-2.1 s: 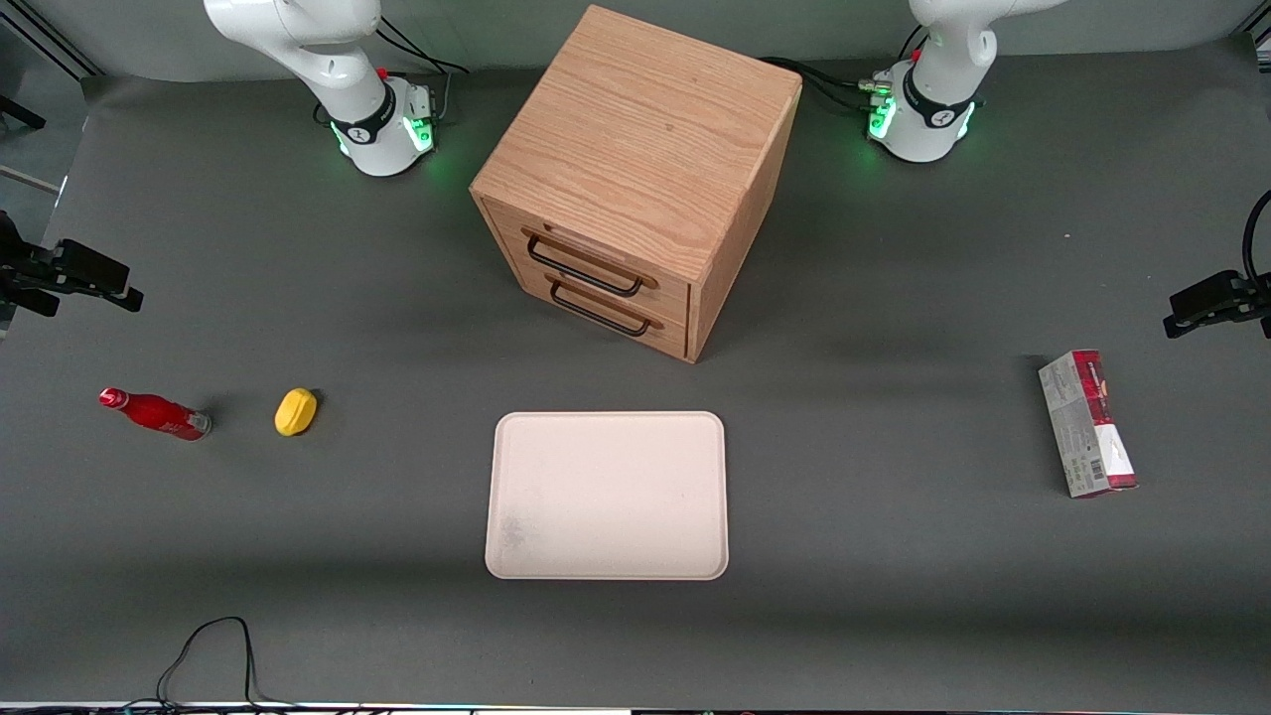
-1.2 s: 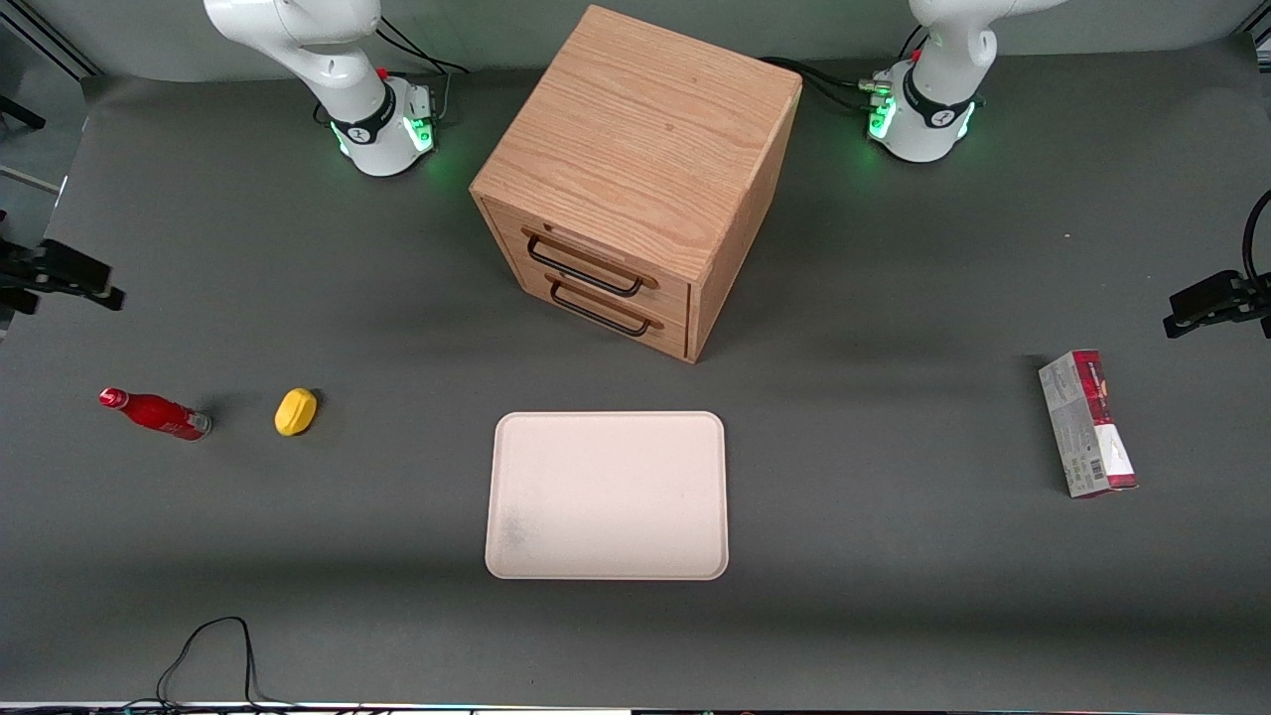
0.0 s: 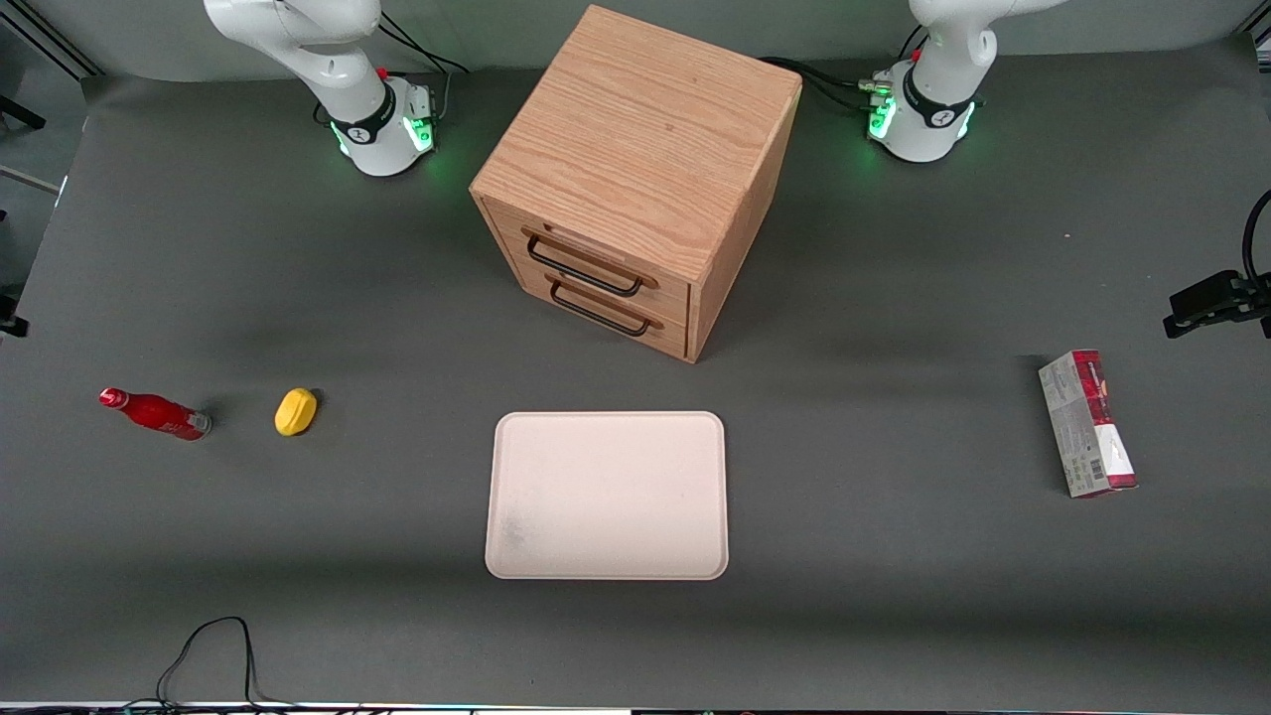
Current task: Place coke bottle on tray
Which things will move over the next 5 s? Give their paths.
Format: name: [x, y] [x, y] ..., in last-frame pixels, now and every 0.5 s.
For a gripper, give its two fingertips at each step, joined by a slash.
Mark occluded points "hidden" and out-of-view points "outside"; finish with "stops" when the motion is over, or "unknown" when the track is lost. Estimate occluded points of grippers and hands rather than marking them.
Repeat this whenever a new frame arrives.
red coke bottle: [159, 415] [159, 415] [159, 415] [159, 415] [159, 415] [121, 405] [55, 387] [31, 361] [152, 396] [354, 412] [463, 420]
gripper: outside/[27, 334] [45, 387]/[107, 377] [82, 409]/[140, 399] [87, 408]/[144, 398] [114, 405]/[141, 401] [115, 408]/[134, 404] outside/[21, 372] outside [103, 379]/[134, 369] [327, 383]/[355, 377] [431, 390]/[458, 383]

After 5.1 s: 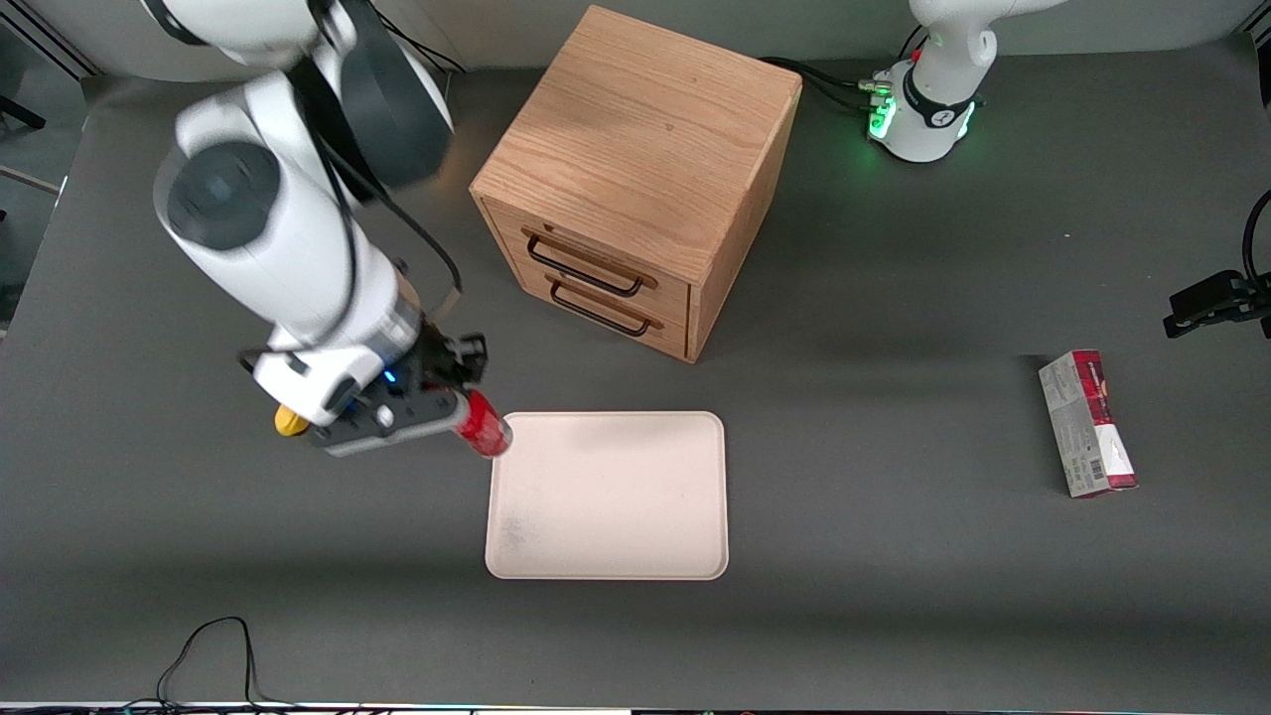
red coke bottle: [475, 421] [512, 493] [514, 504] stops
gripper: [437, 397]/[464, 391] [486, 477]/[508, 472] [501, 501]/[522, 497] [487, 502]/[532, 493] [440, 450]/[509, 441] [343, 375]/[422, 370] [197, 340]/[269, 347] [112, 301]/[180, 305] [83, 301]/[157, 304] [70, 296]/[144, 300] [72, 293]/[145, 296]

